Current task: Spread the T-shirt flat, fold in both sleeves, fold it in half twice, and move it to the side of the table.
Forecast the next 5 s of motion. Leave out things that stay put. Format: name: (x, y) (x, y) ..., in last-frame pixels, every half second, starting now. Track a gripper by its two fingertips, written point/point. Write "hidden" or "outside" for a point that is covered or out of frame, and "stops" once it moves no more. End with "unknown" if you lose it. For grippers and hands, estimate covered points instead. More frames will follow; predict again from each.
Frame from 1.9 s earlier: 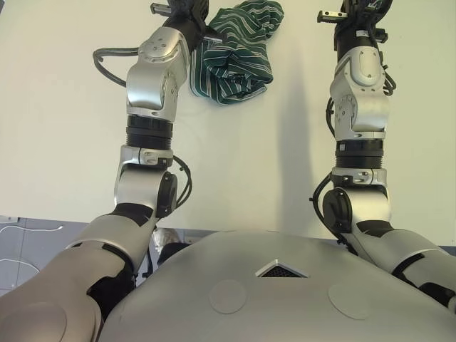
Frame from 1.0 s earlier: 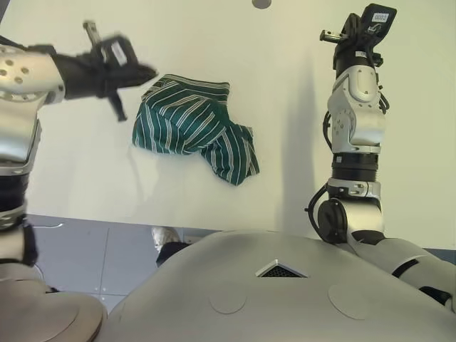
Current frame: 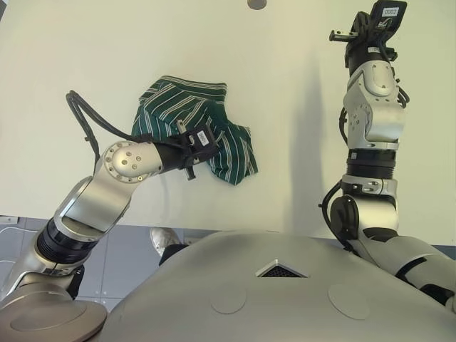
green striped T-shirt: (196, 125) (196, 117) (196, 113) (196, 114) (196, 112) (196, 114) (196, 115) (194, 113) (192, 97) (190, 78) (189, 61)
left gripper: (214, 133)/(220, 148) (209, 115)/(211, 119) (192, 90)/(194, 94) (191, 99)/(193, 103) (185, 76)/(187, 80) outside (235, 97)/(239, 111) (227, 89)/(230, 95) (194, 23)/(197, 27) outside outside
right gripper: (360, 11)/(369, 15) (359, 4)/(369, 7) (357, 5)/(367, 9) (356, 9)/(365, 13) (355, 11)/(364, 14) (281, 35)/(285, 40) (296, 42)/(301, 47) (304, 44)/(309, 48) (294, 41)/(297, 47) (271, 48)/(274, 54) (245, 58)/(248, 63)

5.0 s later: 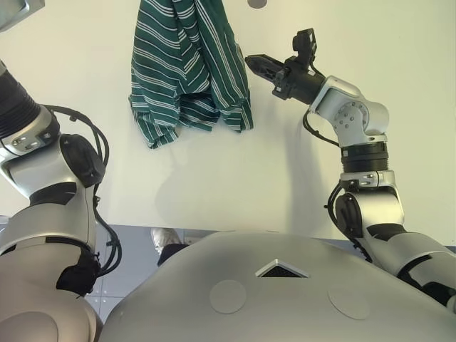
green striped T-shirt: (189, 61) (189, 61) (185, 61) (186, 62) (210, 39) (232, 4) (242, 2) (245, 78) (243, 123) (243, 125) (244, 119)
left gripper: outside outside outside outside outside outside outside (173, 156)/(172, 160) (179, 108)/(179, 114) (204, 73)/(204, 78) (203, 47)/(206, 51)
right gripper: (245, 58)/(248, 63) (244, 65)/(243, 71) (245, 64)/(242, 69) (233, 63)/(230, 68) outside outside outside (301, 182)/(303, 187) (313, 117)/(313, 127) (300, 58)/(299, 66) (267, 51)/(267, 55)

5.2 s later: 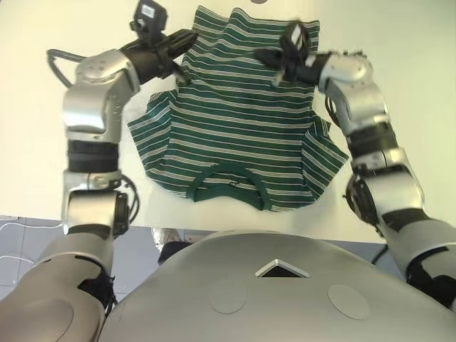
green striped T-shirt: (244, 118) (252, 83) (252, 84) (254, 90) (256, 90) (256, 90) (256, 89) (252, 87) (252, 87) (252, 87) (247, 109)
left gripper: (194, 31)/(197, 35) (132, 79)/(135, 83) (153, 114)/(158, 116) (172, 117)/(174, 120) (211, 122)/(214, 125) (191, 89)/(200, 92) (176, 83)/(186, 87) (171, 71)/(184, 80) (181, 92)/(190, 102) (196, 120)/(197, 131) (201, 157)/(200, 162)
right gripper: (254, 53)/(254, 57) (273, 59)/(271, 63) (278, 94)/(278, 97) (293, 127)/(292, 132) (309, 95)/(304, 104) (340, 123)/(340, 127) (340, 124)/(340, 127) (292, 126)/(293, 130) (294, 133)/(294, 138) (307, 141)/(308, 147) (332, 145)/(333, 151)

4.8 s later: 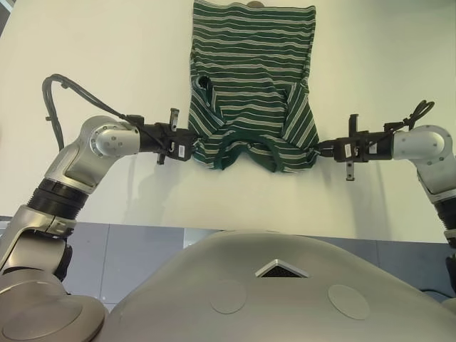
green striped T-shirt: (252, 88) (239, 122) (233, 85) (230, 85) (223, 92) (215, 101) (207, 109) (207, 111) (216, 129) (220, 130) (208, 113)
left gripper: (199, 136)/(199, 141) (195, 152)/(195, 157) (177, 60)/(178, 64) (217, 97)/(219, 102) (205, 113)/(207, 120) (179, 122)/(182, 133) (154, 132)/(157, 146) (171, 149)/(172, 161) (193, 178)/(193, 186) (183, 151)/(185, 156) (160, 114)/(163, 118)
right gripper: (315, 146)/(316, 151) (337, 125)/(339, 131) (290, 47)/(291, 53) (288, 53)/(288, 58) (283, 75)/(283, 83) (278, 102)/(278, 114) (273, 129)/(273, 145) (258, 136)/(259, 145) (270, 149)/(272, 154) (262, 113)/(264, 119) (239, 57)/(240, 62)

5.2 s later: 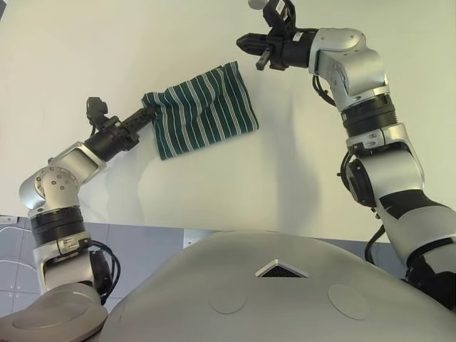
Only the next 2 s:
green striped T-shirt: (202, 110) (248, 96) (364, 71) (447, 83) (455, 96)
left gripper: (151, 109)/(155, 113) (106, 69)/(109, 74) (97, 56)/(100, 60) (123, 45)/(126, 50) (146, 10)/(149, 16)
right gripper: (237, 41)/(237, 44) (262, 98)/(263, 103) (369, 85)/(372, 88) (421, 73)/(430, 70) (385, 0)/(399, 0)

